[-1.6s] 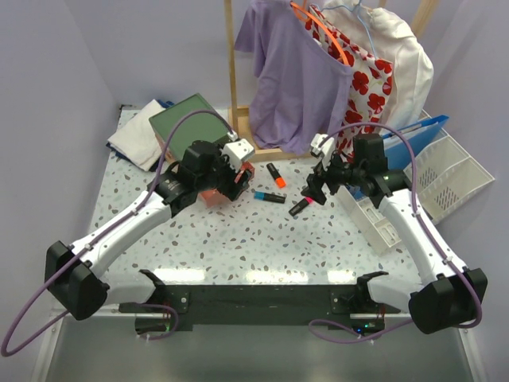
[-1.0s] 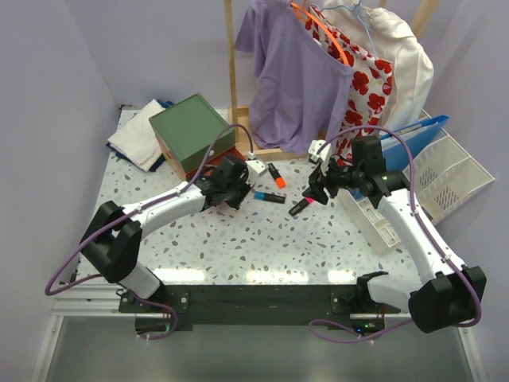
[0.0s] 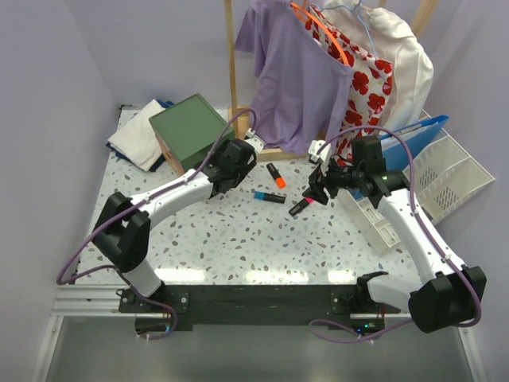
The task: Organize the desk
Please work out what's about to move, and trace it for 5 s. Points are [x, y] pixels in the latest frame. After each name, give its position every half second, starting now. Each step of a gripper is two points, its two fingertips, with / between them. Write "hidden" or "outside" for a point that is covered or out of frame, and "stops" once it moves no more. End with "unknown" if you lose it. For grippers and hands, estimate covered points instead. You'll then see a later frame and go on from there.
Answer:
robot's left gripper: [216, 159]/[231, 172] [224, 166]/[225, 166] [216, 167]/[224, 173] [218, 160]/[231, 169] [189, 177]/[215, 192] [151, 179]/[184, 182] [141, 180]/[175, 181] stops
robot's right gripper: [302, 194]/[308, 178] [302, 194]/[309, 178] [302, 194]/[309, 178] [302, 194]/[308, 178] [276, 211]/[280, 192] [224, 198]/[240, 185] [205, 191]/[223, 188] [209, 186]/[221, 186] [211, 180]/[218, 181] [211, 179]/[214, 180] [221, 186]/[223, 187]

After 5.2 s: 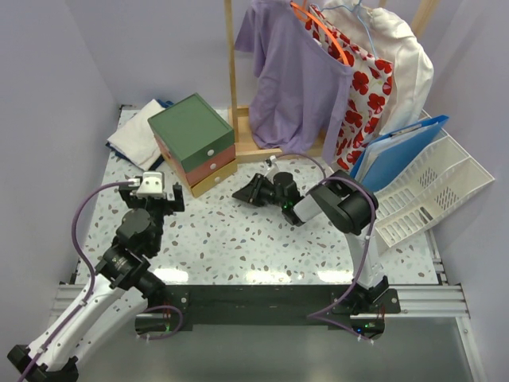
robot's right gripper: [232, 195]/[234, 196] [215, 177]/[221, 179] [213, 181]/[220, 184] [211, 179]/[215, 181] [215, 185]/[215, 185] [211, 180]/[215, 183] [211, 177]/[214, 181] [210, 176]/[214, 179] [211, 174]/[213, 176] [216, 179]/[218, 181] [227, 190]/[229, 192]

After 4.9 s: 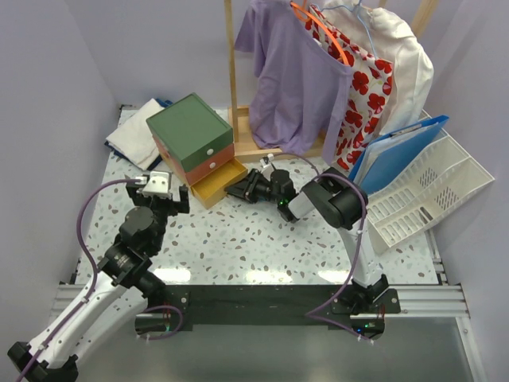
blue-capped highlighter: hidden hidden [270, 197] [270, 197] [270, 197] [270, 197] [270, 198] [270, 198] [254, 203] hidden [219, 187]
robot's left gripper: [151, 180]/[184, 183] [154, 179]/[187, 184] [183, 180]/[211, 192] [219, 198]/[241, 204] [258, 202]/[284, 190] [264, 197]/[278, 189] [264, 197]/[277, 189] [265, 198]/[271, 194] [248, 202]/[256, 201] [223, 174]/[229, 178] [213, 164]/[227, 177]
robot's right gripper: [226, 189]/[228, 191] [229, 191]/[236, 195] [242, 196]/[247, 186] [286, 188]/[298, 166] [296, 190]/[310, 169] [299, 187]/[315, 166] [300, 187]/[316, 167] [300, 187]/[316, 167] [301, 187]/[317, 166] [301, 187]/[317, 167] [300, 191]/[314, 170]

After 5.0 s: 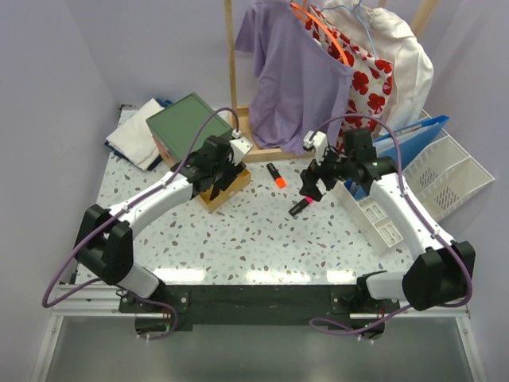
pink-capped highlighter: [301, 205] [301, 205] [301, 205] hidden [297, 203] [269, 196] hidden hidden [224, 188] stops
robot's left gripper: [213, 163]/[227, 177] [184, 164]/[212, 181] [162, 177]/[193, 188] [160, 176]/[192, 186] [159, 176]/[191, 186] [147, 176]/[181, 183] [130, 180]/[166, 180] [131, 180]/[166, 181] stops
robot's right gripper: [300, 192]/[313, 170] [306, 222]/[303, 194] [304, 222]/[293, 198] [303, 213]/[297, 200] [302, 210]/[299, 204] [259, 196]/[257, 188] [226, 187]/[221, 173] [226, 188]/[223, 163] [250, 172]/[265, 150] [262, 174]/[284, 165] [269, 177]/[281, 173]

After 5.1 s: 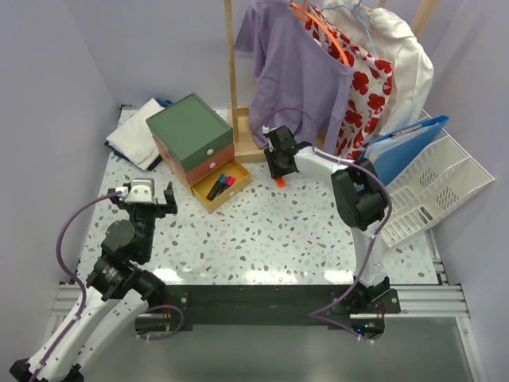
orange-capped highlighter: [276, 175] hidden hidden hidden hidden hidden [228, 181] [228, 181] [228, 181] [228, 181] hidden
robot's left gripper: [135, 180]/[170, 181] [135, 180]/[170, 181] [135, 179]/[170, 181] [135, 180]/[169, 181] [134, 180]/[169, 181] [139, 179]/[174, 182] [160, 177]/[192, 186] [193, 182]/[214, 193] [239, 210]/[239, 210] [229, 198]/[230, 199] [212, 170]/[227, 181]
robot's right gripper: [273, 175]/[279, 173] [270, 175]/[275, 171] [248, 166]/[249, 158] [229, 179]/[228, 172] [220, 178]/[218, 167] [230, 184]/[231, 172] [274, 198]/[276, 185] [288, 194]/[291, 180] stops

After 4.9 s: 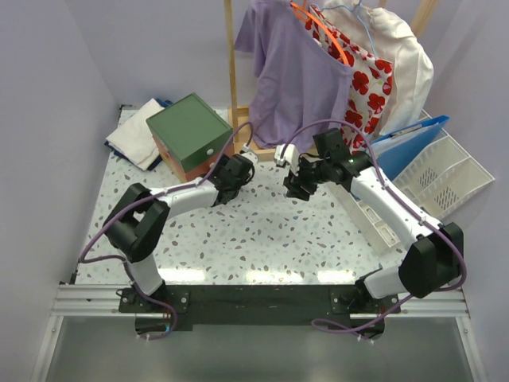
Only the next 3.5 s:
robot's left gripper: [212, 173]/[226, 184] [213, 167]/[229, 178] [214, 176]/[215, 177] [212, 185]/[213, 186] [206, 177]/[214, 183] [179, 162]/[210, 173] [153, 156]/[188, 163] [154, 155]/[189, 162]
robot's right gripper: [287, 195]/[289, 181] [289, 194]/[292, 180] [289, 194]/[293, 180] [289, 194]/[292, 180] [289, 194]/[292, 180] [300, 183]/[315, 156] [330, 133]/[365, 122] [343, 124]/[381, 114]

